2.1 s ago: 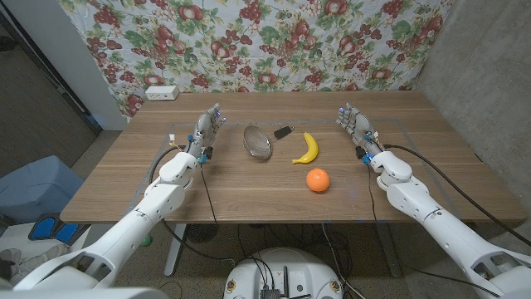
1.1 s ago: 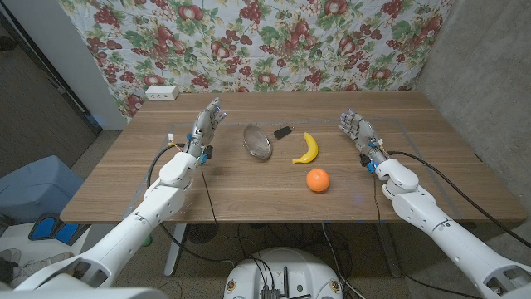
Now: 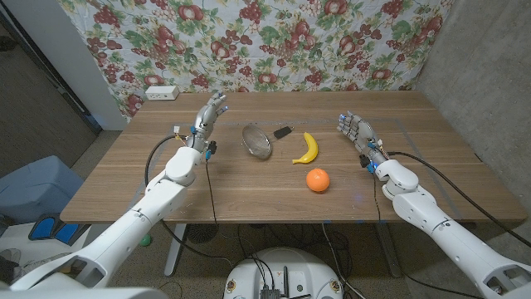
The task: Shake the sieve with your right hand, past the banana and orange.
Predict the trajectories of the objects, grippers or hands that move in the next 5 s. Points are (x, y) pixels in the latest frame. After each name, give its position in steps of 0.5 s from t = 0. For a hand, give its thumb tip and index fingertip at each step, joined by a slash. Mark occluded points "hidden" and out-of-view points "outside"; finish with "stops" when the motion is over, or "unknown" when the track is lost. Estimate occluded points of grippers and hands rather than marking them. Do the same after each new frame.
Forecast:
left robot hand: (225, 96)/(221, 95) (230, 98)/(223, 94) (235, 99)/(227, 93) (238, 102)/(231, 94) (243, 108)/(239, 96) (247, 115)/(244, 102) (248, 122)/(246, 108) (246, 128)/(246, 114) (245, 134)/(246, 120) (243, 138)/(247, 123) (243, 140)/(248, 124)
right robot hand: (348, 111)/(341, 116) (349, 112)/(342, 117) (350, 113)/(343, 118) (352, 114)/(343, 119) (353, 115)/(345, 120) (354, 116)/(346, 121) (355, 118)/(347, 122) (358, 118)/(349, 123) (360, 119)/(350, 123) stops

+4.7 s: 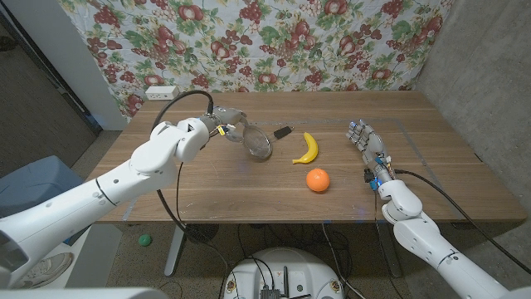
yellow banana: (309, 150) (309, 150) (309, 150) (309, 150) (309, 150) (309, 150) (309, 150) (310, 150) (321, 156) (327, 159) (327, 159)
left robot hand: (243, 139)/(247, 123) (242, 141)/(248, 125) (244, 144)/(250, 128) (245, 147)/(252, 131) (246, 149)/(252, 134) (247, 147)/(252, 135) (248, 146)/(252, 137) (249, 143)/(253, 135) (251, 133)/(257, 125) (251, 125)/(256, 117) (249, 118)/(253, 110)
right robot hand: (361, 120)/(352, 124) (363, 121)/(354, 125) (365, 122)/(356, 125) (367, 123)/(358, 126) (370, 124)/(360, 127) (370, 124)/(360, 127) (371, 124)/(361, 127) (371, 123)/(361, 127) (370, 123)/(362, 127) (368, 123)/(363, 127) (365, 122)/(361, 126)

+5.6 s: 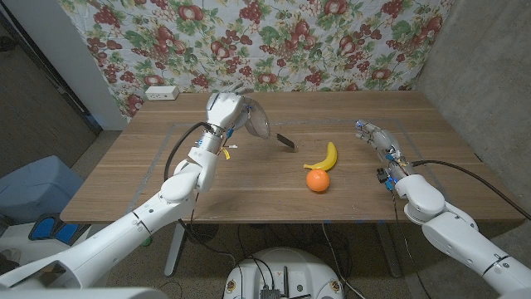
metal sieve with black handle: (266, 125) (271, 115) (276, 112) (280, 114) (283, 111) (285, 109) (287, 108) stops
left robot hand: (247, 110)/(249, 103) (250, 100)/(250, 92) (251, 96)/(251, 89) (253, 95)/(251, 88) (253, 93)/(252, 86) (254, 92)/(255, 85) (255, 91)/(258, 84) stops
right robot hand: (360, 121)/(357, 125) (353, 120)/(352, 124) (347, 120)/(349, 122) (344, 117)/(348, 117) (342, 114)/(347, 111) (339, 112)/(344, 113) (336, 111)/(341, 114) (333, 108)/(339, 116) (329, 107)/(335, 120) (325, 111)/(333, 124) (322, 113)/(331, 126)

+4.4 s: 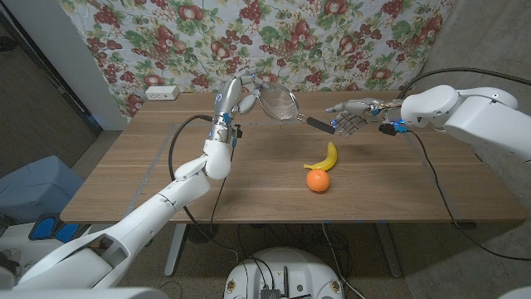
metal sieve with black handle: (290, 109) (290, 109) (290, 109) (291, 109) (292, 108) (293, 107) (296, 106) (299, 106) (302, 107) (306, 108) (309, 109)
left robot hand: (258, 91)/(261, 85) (258, 91)/(262, 85) (258, 92)/(262, 85) (259, 92)/(263, 85) (260, 92)/(264, 85) (261, 91)/(265, 85) (264, 91)/(268, 84) (266, 91)/(270, 84) (269, 92)/(273, 84) (272, 92)/(277, 84) (275, 92)/(280, 84)
right robot hand: (326, 110)/(333, 124) (323, 112)/(332, 125) (321, 115)/(328, 127) (319, 118)/(324, 126) (317, 121)/(320, 125) (315, 125)/(318, 124) (318, 124)/(318, 120) (319, 124)/(319, 118) (319, 124)/(321, 117) stops

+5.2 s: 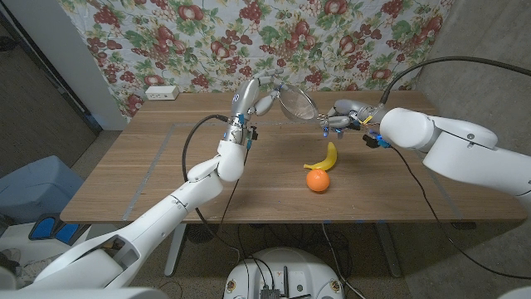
metal sieve with black handle: (310, 110) (314, 109) (319, 109) (320, 106) (317, 109) (316, 107) (316, 97) (318, 94) (320, 92) (323, 92) (325, 94)
left robot hand: (276, 92)/(281, 84) (280, 91)/(285, 71) (289, 92)/(285, 64) (291, 95)/(281, 62) (290, 98)/(278, 60) (283, 99)/(272, 58) (278, 96)/(263, 61) (273, 96)/(256, 65) (264, 94)/(249, 70) (249, 88)/(242, 76) (239, 86)/(234, 80)
right robot hand: (321, 124)/(326, 117) (322, 120)/(328, 115) (324, 120)/(329, 114) (326, 118)/(330, 112) (323, 115)/(330, 110) (323, 111)/(330, 106) (324, 104)/(334, 98) (326, 102)/(335, 96) (329, 101)/(337, 95) (332, 101)/(340, 96) (334, 103)/(341, 97)

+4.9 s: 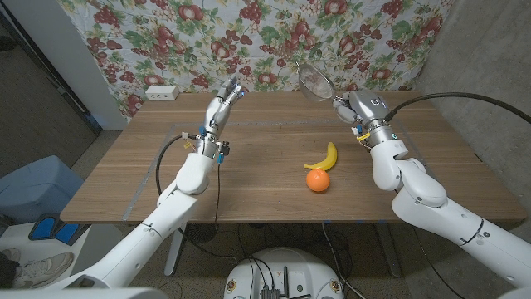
metal sieve with black handle: (326, 93) (323, 96) (316, 105) (315, 111) (314, 112) (321, 103) (325, 96) (327, 94) (329, 92) (328, 95) (326, 101)
right robot hand: (334, 102)/(342, 96) (331, 105)/(339, 100) (326, 113)/(333, 107) (324, 118)/(331, 111) (324, 119)/(330, 112) (329, 111)/(335, 106) (333, 106)/(338, 102) (334, 105)/(341, 100) (336, 103)/(343, 99) (334, 106)/(342, 101) (332, 112)/(339, 106)

